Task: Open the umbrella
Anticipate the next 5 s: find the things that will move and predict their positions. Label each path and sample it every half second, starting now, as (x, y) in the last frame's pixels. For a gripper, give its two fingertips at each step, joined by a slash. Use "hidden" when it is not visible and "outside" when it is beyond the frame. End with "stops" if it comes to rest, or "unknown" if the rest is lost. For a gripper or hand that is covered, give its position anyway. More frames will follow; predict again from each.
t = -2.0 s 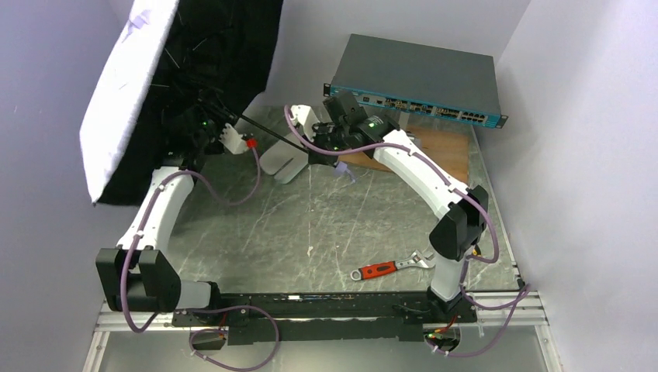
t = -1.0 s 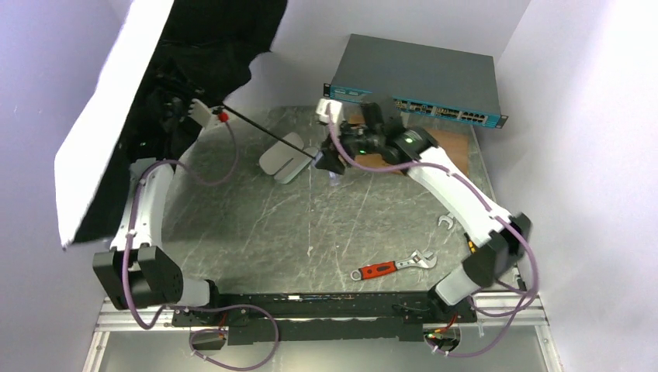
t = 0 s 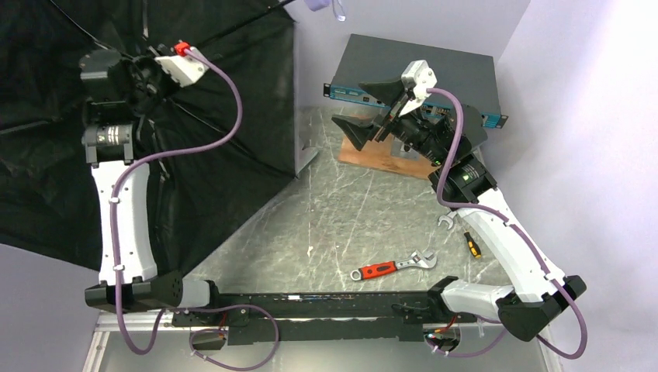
lavender umbrella with black lining: (134, 128) (157, 142) (181, 155) (258, 181) (286, 189) (296, 189) (300, 202) (298, 201) (298, 201) (295, 202) (282, 196)
robot's left gripper: (164, 54)/(170, 60) (218, 116)/(223, 120) (221, 136)/(226, 140) (286, 150)/(289, 154) (302, 158)/(304, 163) (297, 151)/(303, 169) (296, 151)/(301, 168) (303, 165)/(304, 170) (300, 171)/(300, 176) (297, 170)/(298, 176) (290, 166)/(291, 170)
robot's right gripper: (333, 114)/(359, 83) (327, 123)/(349, 91) (320, 128)/(340, 98) (307, 113)/(324, 84) (297, 77)/(314, 54) (293, 63)/(294, 62) (289, 79)/(290, 78) (284, 85)/(285, 84) (281, 95)/(282, 94) (281, 92)/(282, 91) (284, 97)/(290, 89)

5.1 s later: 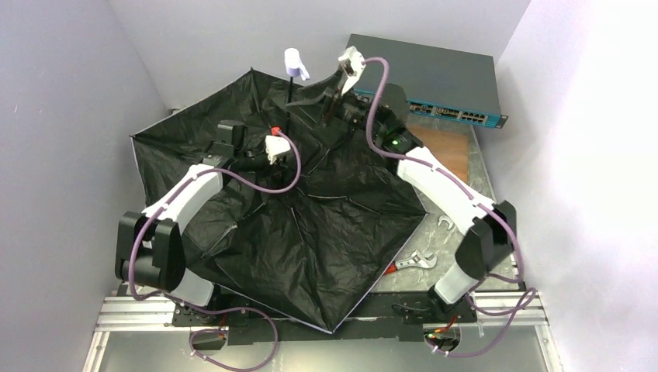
lavender umbrella with black lining: (280, 195) (223, 148) (163, 97) (161, 91) (162, 92) (161, 91) (160, 104) (168, 101) (175, 95) (177, 92) (170, 94)
robot's left gripper: (286, 163)/(288, 167) (258, 119)/(259, 123) (217, 100)/(217, 103) (205, 72)/(204, 75) (207, 70)/(206, 72) (208, 73)/(207, 75) (202, 70)/(201, 74) (198, 73)/(197, 75) (202, 68)/(202, 70) (201, 61)/(200, 64) (196, 59)/(196, 61)
robot's right gripper: (286, 105)/(297, 91) (332, 125)/(348, 108) (335, 126)/(345, 112) (308, 147)/(313, 129) (304, 184)/(309, 166) (311, 186)/(311, 186) (315, 184)/(315, 183) (309, 183)/(309, 182) (311, 173)/(312, 171) (311, 171)/(312, 169) (309, 168)/(309, 166)

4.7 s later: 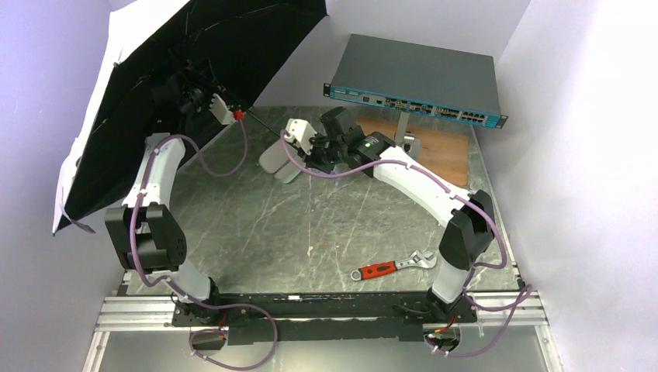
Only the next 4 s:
lavender umbrella with black lining: (177, 90) (165, 97) (164, 108) (153, 139) (146, 159) (181, 153) (216, 147) (243, 142) (242, 141)
robot's left gripper: (200, 59)/(199, 61) (189, 60)/(189, 63) (190, 63)/(189, 65) (188, 101)/(182, 121) (274, 183)/(262, 203) (298, 214)/(283, 233) (311, 246)/(287, 267) (318, 234)/(303, 264) (312, 211)/(310, 246)
robot's right gripper: (311, 169)/(312, 168) (308, 167)/(308, 165) (311, 177)/(312, 173) (301, 190)/(301, 190) (289, 198)/(289, 198) (287, 196)/(288, 193) (280, 189)/(282, 182) (293, 196)/(301, 173) (336, 195)/(352, 168)

